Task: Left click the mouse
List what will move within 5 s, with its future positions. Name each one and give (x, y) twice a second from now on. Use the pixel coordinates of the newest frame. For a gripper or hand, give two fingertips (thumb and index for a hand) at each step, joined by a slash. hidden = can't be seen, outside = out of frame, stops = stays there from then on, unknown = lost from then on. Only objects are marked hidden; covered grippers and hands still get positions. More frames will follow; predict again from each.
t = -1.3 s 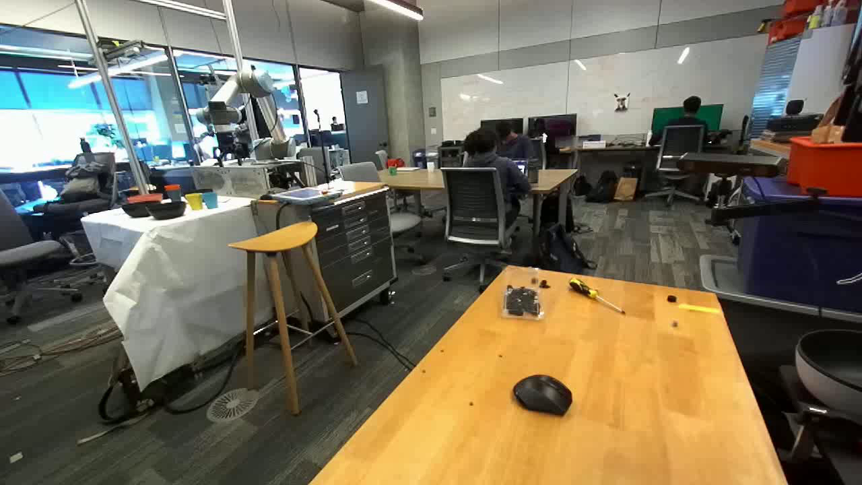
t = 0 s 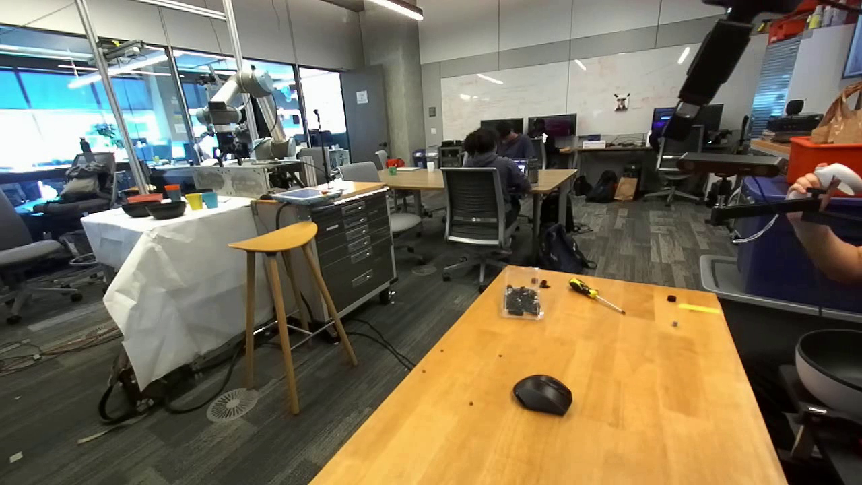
human hand: (820, 168)/(810, 185) (792, 154)/(779, 167) (768, 151)/(754, 161) (754, 173)/(739, 182) (740, 211)/(724, 217) (732, 245)/(717, 248) (751, 264)/(738, 262) (768, 279)/(754, 277) (773, 291)/(760, 290) (770, 298)/(757, 299) (768, 305)/(755, 309)
gripper: (681, 121)/(671, 138) (602, 148)/(584, 164) (548, 149)/(523, 163) (571, 137)/(543, 154) (584, 158)/(555, 177) (591, 209)/(565, 231) (581, 273)/(573, 284) (575, 323)/(574, 324) (575, 364)/(575, 366) (567, 375)/(567, 377) (565, 383)/(565, 385)

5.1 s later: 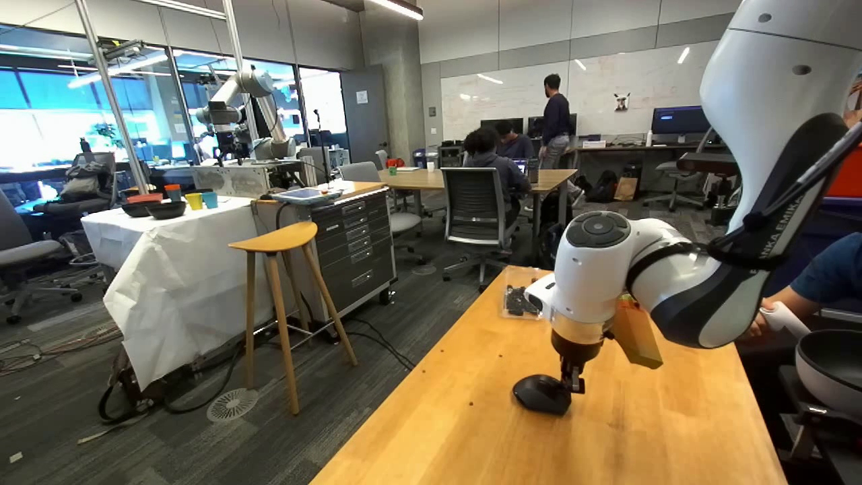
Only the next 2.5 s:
human hand: (768, 306)/(754, 310) (790, 270)/(776, 276) (797, 231)/(782, 238) (785, 191)/(767, 199) (776, 173)/(757, 183) (773, 172)/(754, 181)
gripper: (565, 384)/(566, 385) (566, 385)/(566, 387) (557, 385)/(557, 386) (585, 342)/(585, 346) (585, 259)/(584, 262) (560, 203)/(559, 205)

